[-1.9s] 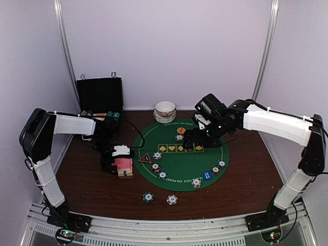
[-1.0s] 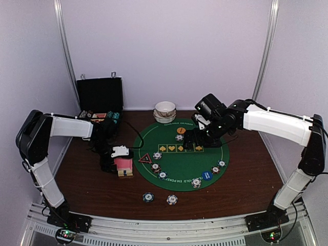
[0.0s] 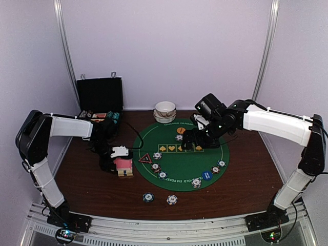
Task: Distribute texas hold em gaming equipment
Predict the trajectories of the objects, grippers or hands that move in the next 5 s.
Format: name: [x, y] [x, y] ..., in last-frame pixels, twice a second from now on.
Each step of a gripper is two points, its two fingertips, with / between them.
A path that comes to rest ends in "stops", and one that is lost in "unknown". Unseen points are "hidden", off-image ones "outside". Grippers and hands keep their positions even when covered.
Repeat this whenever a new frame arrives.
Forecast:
red-backed card deck: [124, 163] [123, 160] [126, 154] [130, 145] [131, 145] [130, 146] [130, 146] [129, 143] [130, 142] [129, 146] [129, 149]
red-backed playing card: [124, 162] [123, 159] [126, 153] [130, 144] [130, 144] [130, 145] [130, 145] [129, 142] [130, 141] [129, 145] [129, 148]
robot's left gripper: [116, 162]/[115, 173] [115, 158]/[115, 169] [120, 153]/[119, 164] [125, 145]/[124, 157] [124, 145]/[124, 157] [124, 145]/[124, 157] [124, 145]/[124, 157] [129, 141]/[128, 158] [130, 143]/[130, 151] [128, 144]/[127, 157] [128, 143]/[126, 161]
robot's right gripper: [182, 148]/[201, 147] [178, 145]/[198, 146] [168, 142]/[186, 147] [148, 139]/[161, 148] [137, 139]/[144, 149] [132, 141]/[136, 150] [130, 144]/[131, 147] [129, 142]/[130, 144] [129, 138]/[129, 141] [129, 144]/[130, 146] [130, 148]/[131, 150]

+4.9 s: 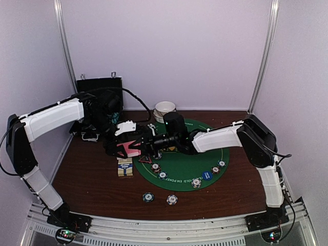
red-backed playing card: [129, 148] [129, 147] [129, 146] [128, 146] [128, 146] [129, 146] [130, 147] [131, 147] [132, 147] [135, 146] [142, 143]
robot's right gripper: [130, 148]/[131, 150] [127, 146]/[128, 148] [127, 146]/[129, 149] [126, 146]/[128, 151] [126, 147]/[129, 152] [127, 147]/[131, 154] [130, 147]/[135, 154] [134, 146]/[138, 153] [136, 147]/[140, 152] [141, 147]/[143, 150] [146, 144]/[146, 145]

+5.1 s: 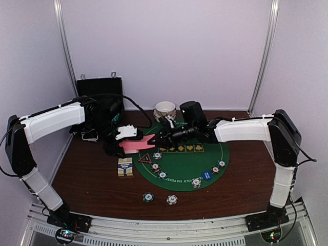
red-backed playing card: [144, 142] [152, 139] [150, 139] [144, 144] [141, 147] [142, 148] stops
robot's right gripper: [148, 144]/[148, 144] [162, 139]/[162, 139] [153, 141]/[153, 141] [146, 145]/[146, 145] [143, 144]/[150, 149] [148, 131]/[158, 138] [140, 140]/[148, 150] [135, 136]/[140, 147] [126, 139]/[129, 147] [123, 141]/[124, 144] [123, 139]/[124, 142]

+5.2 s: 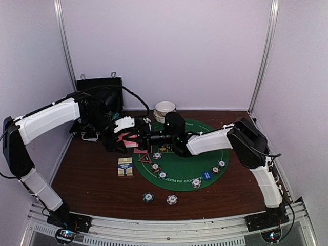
red-backed playing card: [127, 139] [127, 141] [127, 142] [129, 144] [134, 142] [140, 139] [147, 136] [166, 129] [183, 123] [181, 124] [182, 128]
robot's right gripper: [123, 140]/[124, 142] [124, 141]/[124, 144] [124, 142]/[126, 149] [127, 142]/[130, 150] [133, 142]/[136, 150] [136, 143]/[138, 147] [142, 143]/[142, 143] [175, 129]/[175, 129] [186, 126]/[186, 126] [183, 122]/[183, 122] [184, 120]/[195, 125]

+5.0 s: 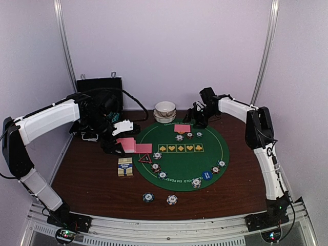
red-backed playing card: [126, 144] [125, 144] [125, 142] [126, 140] [127, 139] [127, 139] [129, 139] [133, 140] [137, 139] [145, 136] [172, 138]
robot's right gripper: [184, 121]/[194, 126] [177, 107]/[188, 114] [151, 136]/[159, 146] [136, 137]/[142, 148] [127, 138]/[134, 148] [122, 139]/[128, 149] [128, 140]/[133, 149] [135, 139]/[139, 145] [140, 139]/[141, 142] [149, 137]/[149, 137] [176, 138]/[176, 138]

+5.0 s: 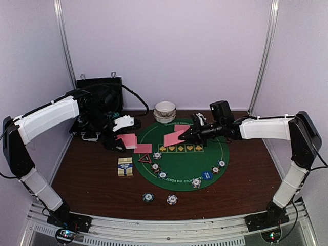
red-backed playing card: [174, 138] [189, 156] [193, 167] stops
red-backed playing card: [127, 140] [127, 140] [127, 140] [127, 140] [127, 140] [127, 140] [127, 140] [127, 140] [128, 140] [132, 140] [134, 140]
robot's right gripper: [178, 139]/[178, 139] [193, 159]/[193, 159] [196, 163]/[202, 166] [190, 148]/[203, 152] [153, 135]/[165, 144] [136, 142]/[146, 152] [129, 138]/[137, 149] [121, 141]/[128, 152] [126, 141]/[132, 149] [135, 140]/[138, 145] [139, 139]/[140, 142]

